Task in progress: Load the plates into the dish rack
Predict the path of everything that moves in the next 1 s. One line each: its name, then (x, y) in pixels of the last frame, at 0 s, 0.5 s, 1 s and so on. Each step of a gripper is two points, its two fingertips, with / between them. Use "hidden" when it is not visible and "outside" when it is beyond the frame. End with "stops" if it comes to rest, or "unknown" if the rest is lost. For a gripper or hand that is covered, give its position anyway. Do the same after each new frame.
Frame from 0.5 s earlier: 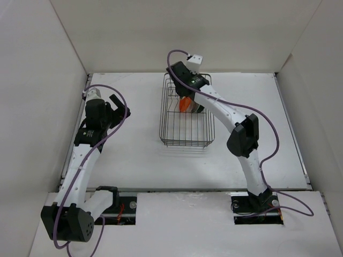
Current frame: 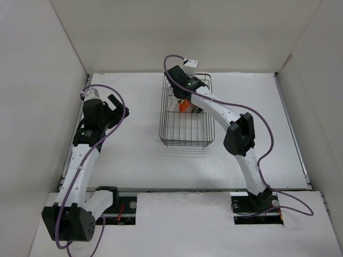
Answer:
robot's left gripper: (111, 119)/(127, 109) (110, 120)/(126, 109) (100, 96)/(117, 84)
robot's right gripper: (188, 89)/(189, 89) (178, 88)/(191, 90) (214, 74)/(238, 75)

